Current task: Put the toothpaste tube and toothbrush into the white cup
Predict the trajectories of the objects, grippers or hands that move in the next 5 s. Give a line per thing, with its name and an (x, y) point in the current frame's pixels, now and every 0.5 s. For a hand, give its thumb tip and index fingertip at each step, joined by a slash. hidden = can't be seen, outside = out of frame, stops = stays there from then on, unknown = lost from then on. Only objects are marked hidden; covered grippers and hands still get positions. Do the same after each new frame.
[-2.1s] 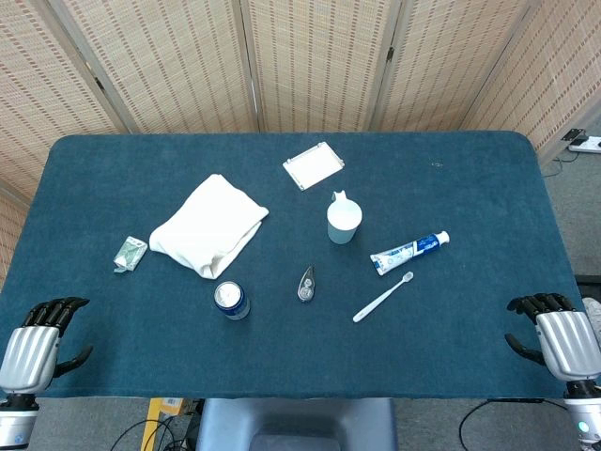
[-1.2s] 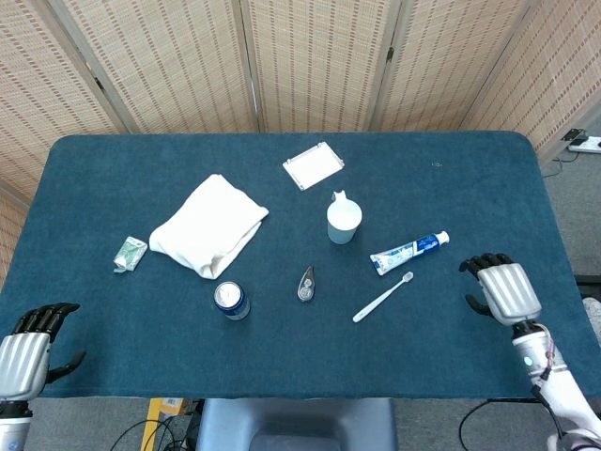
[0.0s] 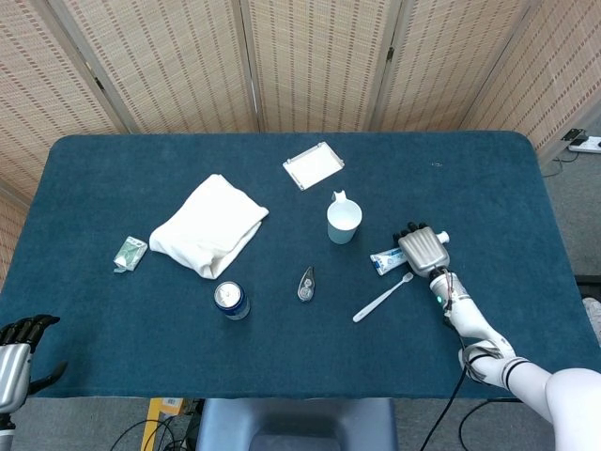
blue and white toothpaste tube: (409, 253) (406, 246) (387, 223) (364, 196) (343, 191) (332, 191) (334, 198) (337, 205) stops
left robot hand: (66, 363)/(60, 319) (62, 364)/(56, 321) (60, 365)/(54, 321) (58, 366)/(51, 322) (54, 369)/(46, 325) (53, 371)/(45, 327) (54, 371)/(46, 329) (56, 370)/(48, 327) (57, 369)/(50, 326) (63, 366)/(57, 323) (67, 365)/(61, 322)
right robot hand: (407, 263)/(394, 241) (402, 254)/(395, 232) (384, 231)/(384, 210) (358, 202)/(365, 182) (337, 198)/(345, 177) (330, 203)/(334, 179) (333, 207)/(338, 182) (336, 208)/(338, 182) (347, 207)/(354, 165) (385, 233)/(377, 222) (386, 289)/(376, 287)

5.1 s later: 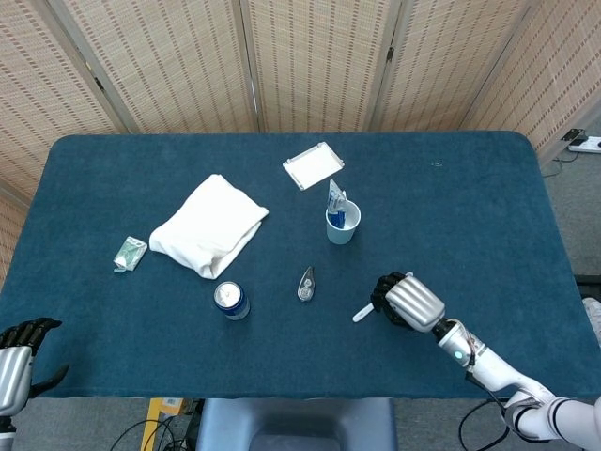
white toothbrush: (383, 297) (383, 297) (383, 297) (384, 298) (392, 297) (403, 295) (402, 296) (396, 301) (390, 310) stops
right robot hand: (381, 305)/(373, 302) (370, 314)/(355, 301) (364, 318)/(350, 306) (368, 321)/(356, 312) (390, 318)/(379, 311) (410, 302)/(398, 294) (411, 288)/(394, 274) (396, 298)/(377, 283) (386, 315)/(366, 300) (391, 315)/(380, 298) (387, 314)/(377, 299)

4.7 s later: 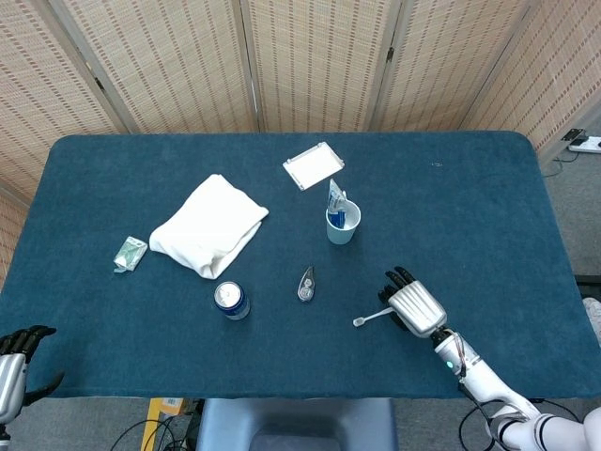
white toothbrush: (390, 310) (390, 310) (390, 310) (390, 309) (387, 301) (393, 264) (390, 217) (365, 200) (355, 204) (353, 216) (354, 218)
left robot hand: (63, 372)/(56, 330) (61, 374)/(54, 331) (61, 375)/(54, 332) (60, 376)/(53, 332) (61, 375)/(54, 331) (65, 373)/(58, 329) (67, 370)/(61, 328) (65, 372)/(60, 329) (63, 374)/(57, 330) (64, 372)/(58, 328) (73, 366)/(67, 323)
right robot hand: (390, 313)/(379, 296) (386, 315)/(376, 301) (385, 315)/(375, 301) (385, 315)/(375, 301) (384, 305)/(378, 291) (391, 269)/(389, 256) (388, 221)/(392, 209) (363, 203)/(370, 192) (353, 204)/(358, 192) (360, 212)/(365, 186) (394, 225)/(393, 198)

